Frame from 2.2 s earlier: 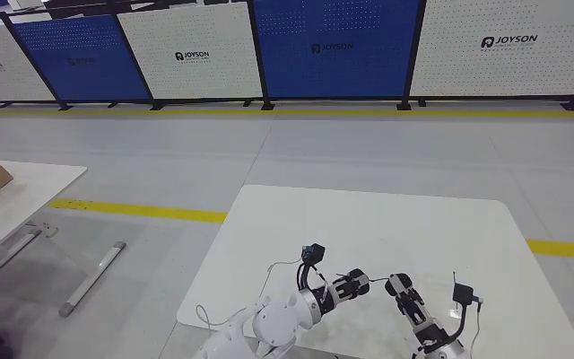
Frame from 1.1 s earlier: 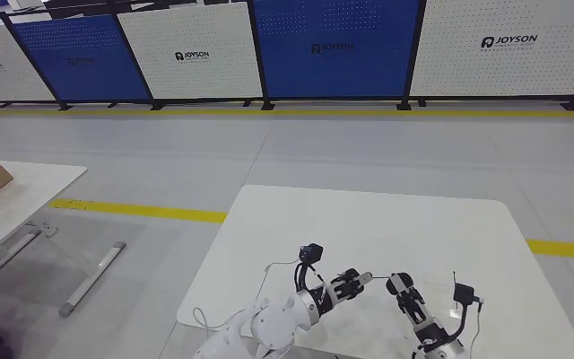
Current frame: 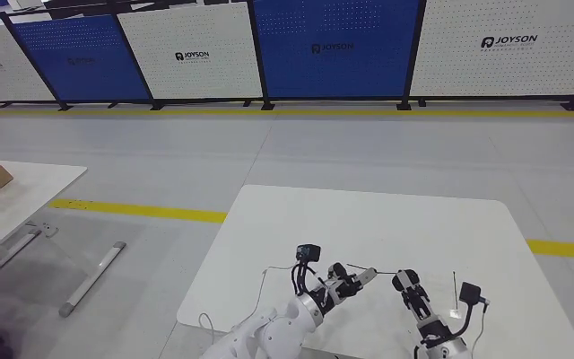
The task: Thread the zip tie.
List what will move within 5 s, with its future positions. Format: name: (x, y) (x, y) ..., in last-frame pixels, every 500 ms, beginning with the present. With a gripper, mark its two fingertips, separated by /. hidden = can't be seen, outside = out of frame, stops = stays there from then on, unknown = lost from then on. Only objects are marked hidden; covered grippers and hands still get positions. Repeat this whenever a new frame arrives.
robot's left gripper: (343, 268)/(378, 271) (344, 267)/(382, 274) (354, 266)/(383, 272) (361, 267)/(378, 270) (366, 268)/(374, 270) (370, 269)/(370, 269) (373, 272)/(374, 272) (372, 271)/(372, 271) stops

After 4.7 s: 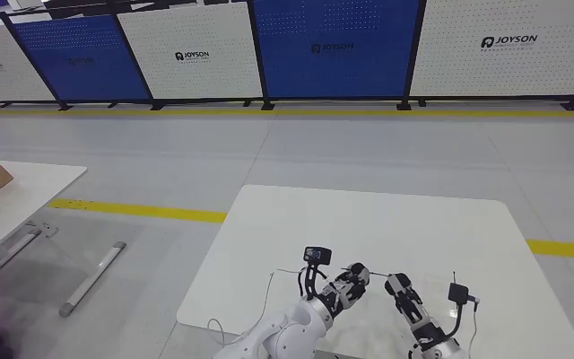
black zip tie: (374, 274) (376, 276) (378, 276) (378, 278) (374, 275) (375, 275) (374, 275) (372, 275) (371, 268) (371, 263) (370, 261)
robot's left gripper: (369, 268)/(370, 268) (372, 271)/(372, 271) (374, 273)/(374, 273) (373, 274)/(374, 274) (363, 273)/(383, 277) (360, 268)/(375, 271) (367, 269)/(368, 270) (368, 270)/(368, 270) (360, 258)/(360, 258) stops
robot's right gripper: (387, 274)/(390, 275) (385, 274)/(385, 274) (387, 275)/(387, 275) (385, 276)/(385, 276) (389, 274)/(389, 275) (389, 275)/(390, 275) (389, 275)/(389, 275) (387, 276)/(387, 276) (388, 278)/(399, 283) (389, 279)/(402, 285) (381, 278)/(412, 278)

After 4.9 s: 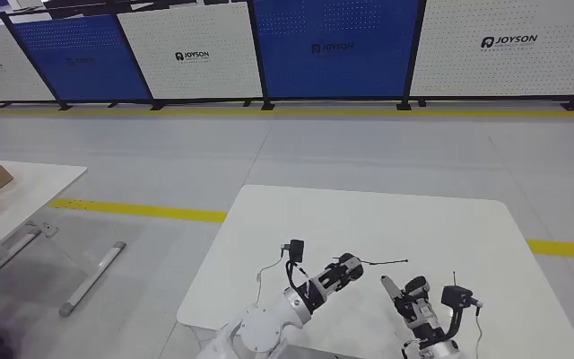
black zip tie: (370, 262) (371, 258) (373, 260) (377, 264) (382, 270) (383, 273) (384, 273) (388, 272) (387, 272) (384, 273) (380, 273)
robot's left gripper: (360, 257)/(360, 256) (361, 253)/(362, 253) (363, 255)/(363, 255) (365, 257)/(365, 256) (372, 265)/(372, 265) (373, 267)/(373, 266) stops
robot's right gripper: (382, 278)/(412, 278) (375, 279)/(408, 279) (374, 278)/(408, 276) (371, 275)/(387, 272) (373, 274)/(384, 272) (376, 273)/(380, 272) (374, 273)/(380, 272) (376, 272)/(380, 272) (374, 273)/(384, 271) (377, 271)/(384, 270) (379, 272)/(380, 272)

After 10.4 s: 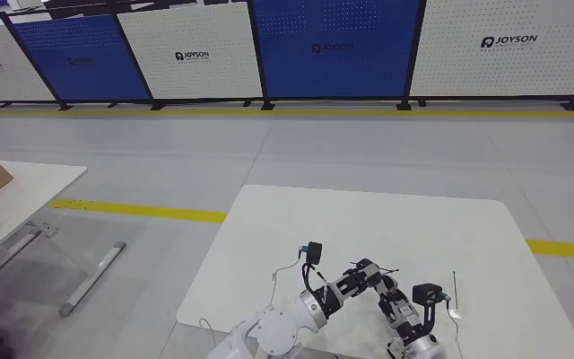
black zip tie: (377, 269) (377, 269) (377, 269) (377, 269) (377, 270) (374, 276) (373, 282) (367, 272) (360, 262) (352, 255) (349, 250)
robot's left gripper: (378, 263)/(378, 263) (378, 263)/(378, 263) (378, 263)/(378, 263) (378, 263)/(378, 263) (378, 263)/(378, 263) (380, 267)/(380, 267) (381, 279)/(381, 279) (372, 271)/(372, 271) (358, 249)/(358, 249) (354, 248)/(354, 248) (358, 243)/(358, 243)
robot's right gripper: (376, 276)/(376, 276) (375, 278)/(376, 278) (364, 282)/(380, 278) (366, 276)/(379, 272) (372, 272)/(372, 272) (370, 273)/(370, 273) (368, 274)/(369, 274) (368, 275)/(382, 271) (397, 273)/(421, 270) (412, 269)/(430, 270) (484, 264)/(482, 276)

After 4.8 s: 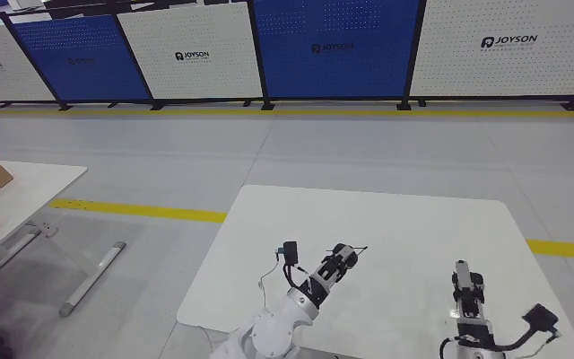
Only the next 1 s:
robot's right gripper: (459, 262)/(464, 271) (484, 264)/(482, 276) (484, 264)/(482, 276)

